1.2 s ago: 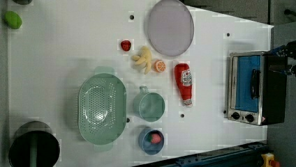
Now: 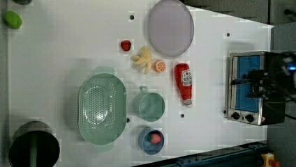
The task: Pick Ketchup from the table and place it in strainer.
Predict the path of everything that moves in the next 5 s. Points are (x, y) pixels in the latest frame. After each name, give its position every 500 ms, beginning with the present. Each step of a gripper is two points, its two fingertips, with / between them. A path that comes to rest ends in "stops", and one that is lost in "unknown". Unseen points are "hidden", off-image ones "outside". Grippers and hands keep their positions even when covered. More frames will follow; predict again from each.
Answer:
red ketchup bottle: (184, 83) (184, 83) (184, 83) (184, 83) (183, 82) (191, 87) (217, 86) (203, 90) (178, 97) (130, 108) (111, 110)
black robot gripper: (232, 82)/(247, 95) (213, 81)/(229, 90) (194, 81)/(211, 85) (180, 86)/(195, 87) (177, 87)/(189, 86) (185, 90)/(197, 89) (210, 88)/(222, 88) (195, 93)/(209, 94) (169, 101)/(184, 102) (120, 112)/(135, 113) (104, 110)/(119, 110)

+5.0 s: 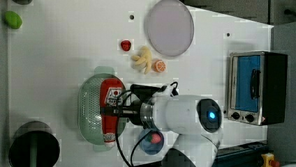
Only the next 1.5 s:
red ketchup bottle: (111, 110) (108, 109) (104, 108) (101, 107)
black robot gripper: (101, 111)/(116, 111) (139, 96)/(156, 102) (178, 82)/(197, 93) (211, 70)/(232, 84)

